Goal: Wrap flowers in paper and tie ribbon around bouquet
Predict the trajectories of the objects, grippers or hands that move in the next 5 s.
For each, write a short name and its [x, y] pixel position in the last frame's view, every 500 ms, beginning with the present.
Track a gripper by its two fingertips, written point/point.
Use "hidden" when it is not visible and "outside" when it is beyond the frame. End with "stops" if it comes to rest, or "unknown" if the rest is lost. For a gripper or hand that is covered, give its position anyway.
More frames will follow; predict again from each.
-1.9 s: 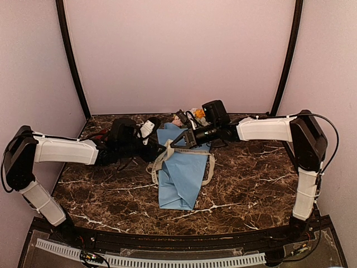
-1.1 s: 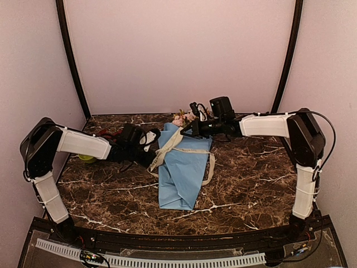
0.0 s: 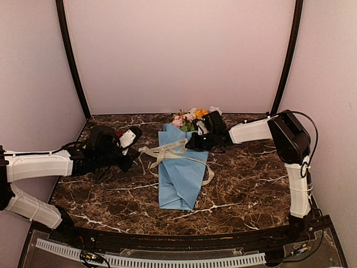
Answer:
cream printed ribbon: [172, 157] [169, 162] [168, 166] [168, 167] [168, 167] [168, 165] [168, 164] [168, 165] [167, 166] [167, 168] [168, 171]
robot's left gripper: [139, 153]/[139, 154] [130, 149]/[135, 153] [164, 157]/[168, 165] [174, 158]/[178, 169] [172, 156]/[174, 160] [172, 155]/[173, 156] [173, 150]/[174, 151] [172, 154]/[172, 154] [173, 153]/[173, 154] [174, 152]/[174, 152] [175, 156]/[175, 157]
robot's right gripper: [186, 147]/[186, 147] [186, 159]/[186, 159] [182, 158]/[182, 158] [181, 158]/[181, 158] [183, 158]/[183, 158] [185, 159]/[185, 159] [188, 166]/[190, 166] [193, 158]/[198, 157] [179, 140]/[186, 140] [183, 166]/[183, 166] [186, 177]/[188, 177]

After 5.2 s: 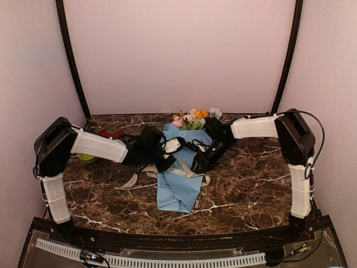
cream printed ribbon: [168, 171] [170, 171] [168, 170] [167, 170] [166, 169] [166, 169] [166, 170] [168, 170] [172, 168] [174, 166] [174, 162]
robot's left gripper: [175, 160]/[175, 160] [174, 162]/[174, 162] [174, 161]/[174, 161] [174, 161]/[174, 161] [174, 161]/[174, 161] [174, 159]/[174, 160] [172, 158]/[172, 158] [170, 156]/[175, 164] [145, 159]/[152, 171] [134, 171]/[139, 178] [125, 165]/[126, 166]
robot's right gripper: [191, 174]/[195, 174] [202, 154]/[207, 154] [196, 174]/[199, 174] [189, 167]/[194, 167] [181, 159]/[188, 160] [180, 158]/[180, 158] [189, 173]/[189, 173] [209, 174]/[209, 174] [206, 169]/[206, 169] [204, 165]/[204, 165] [207, 151]/[207, 151]

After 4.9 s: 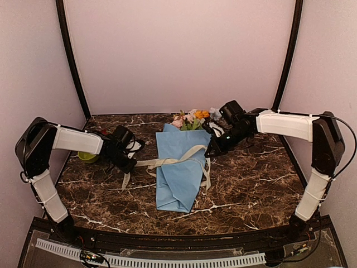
flower bouquet in blue paper: [184, 159] [184, 159] [184, 159] [184, 159] [185, 157] [192, 150] [192, 149] [192, 149] [191, 149] [192, 152] [197, 170]
cream printed ribbon: [174, 164] [175, 154] [176, 146] [177, 144] [180, 148] [187, 165] [187, 167] [186, 167] [184, 157] [202, 152] [217, 163]
robot's left gripper: [131, 167]/[131, 167] [124, 142]/[125, 143] [147, 133]/[147, 133] [153, 136]/[153, 136] [144, 134]/[145, 134] [94, 170]/[94, 170] [90, 174]/[91, 174] [90, 174]/[90, 174] [120, 133]/[120, 133] [170, 149]/[170, 149] [186, 169]/[186, 170]
robot's right gripper: [206, 156]/[206, 156] [201, 133]/[201, 133] [191, 114]/[191, 114] [194, 104]/[194, 104] [202, 107]/[202, 107] [285, 157]/[285, 157] [288, 156]/[288, 156] [288, 157]/[288, 157] [252, 110]/[252, 110] [248, 93]/[248, 93] [276, 92]/[275, 92]

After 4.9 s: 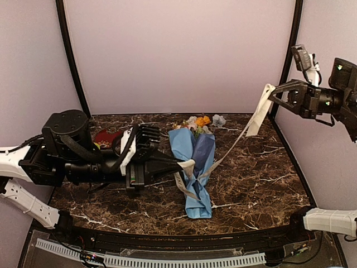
flower bouquet in blue paper: [195, 161] [205, 195] [186, 193] [192, 188] [193, 181] stops
cream printed ribbon: [219, 156] [211, 184] [183, 180] [189, 176] [193, 172] [192, 176] [191, 175] [190, 176] [195, 187] [199, 197] [199, 197]
robot's left gripper: [185, 165]/[185, 166] [167, 138]/[167, 138] [118, 112]/[118, 112] [118, 124]/[118, 124] [119, 126]/[119, 126] [143, 128]/[143, 129] [153, 116]/[153, 117] [152, 114]/[153, 114] [141, 174]/[144, 176] [160, 192]/[169, 212] [184, 189]/[192, 207]
robot's right gripper: [267, 94]/[267, 94] [251, 108]/[251, 108] [264, 129]/[264, 129] [266, 121]/[266, 121] [265, 113]/[265, 113] [255, 141]/[272, 149] [183, 187]/[187, 173] [175, 184]/[177, 182] [182, 187]/[182, 187] [183, 191]/[183, 191] [182, 191]/[182, 191]

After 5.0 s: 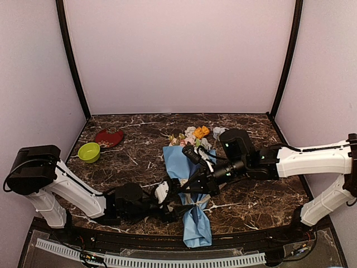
cream printed ribbon: [199, 197] [199, 196] [200, 196] [202, 196] [199, 193] [183, 179] [166, 193] [166, 196] stops
robot's left gripper: [184, 189]/[193, 205] [192, 193]/[193, 194] [194, 195]/[194, 195] [194, 196]/[194, 197] [195, 199]/[195, 200] [196, 203]/[196, 203] [196, 204]/[196, 204] [193, 202]/[193, 202] [193, 199]/[193, 200] [192, 198]/[192, 198] [161, 172]/[176, 187]
robot's right gripper: [182, 191]/[182, 191] [182, 190]/[186, 180] [249, 146]/[266, 150] [245, 174]/[256, 176] [240, 164]/[240, 164] [154, 146]/[154, 146] [123, 170]/[133, 160] [159, 151]/[176, 141] [182, 185]/[192, 180] [185, 188]/[185, 188] [188, 182]/[188, 182]

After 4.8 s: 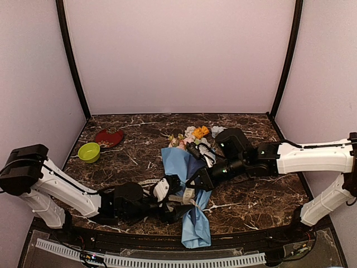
cream printed ribbon: [166, 197] [165, 197] [164, 198] [169, 196] [196, 202] [201, 213] [199, 215] stops
robot's left gripper: [182, 188]/[192, 205] [126, 176]/[138, 176] [115, 195]/[123, 196] [146, 178]/[146, 178] [247, 191]/[247, 192] [251, 200]/[252, 218] [205, 175]/[208, 183] [167, 181]/[178, 193] [180, 186]/[180, 187] [178, 190]/[178, 190] [178, 190]/[178, 191]
robot's right gripper: [187, 185]/[187, 185] [187, 182]/[187, 182] [186, 183]/[186, 183] [184, 173]/[184, 173] [180, 166]/[180, 166] [181, 170]/[182, 170] [180, 171]/[180, 171] [171, 181]/[171, 180] [170, 184]/[171, 183] [182, 190]/[184, 188] [184, 201]/[187, 198]

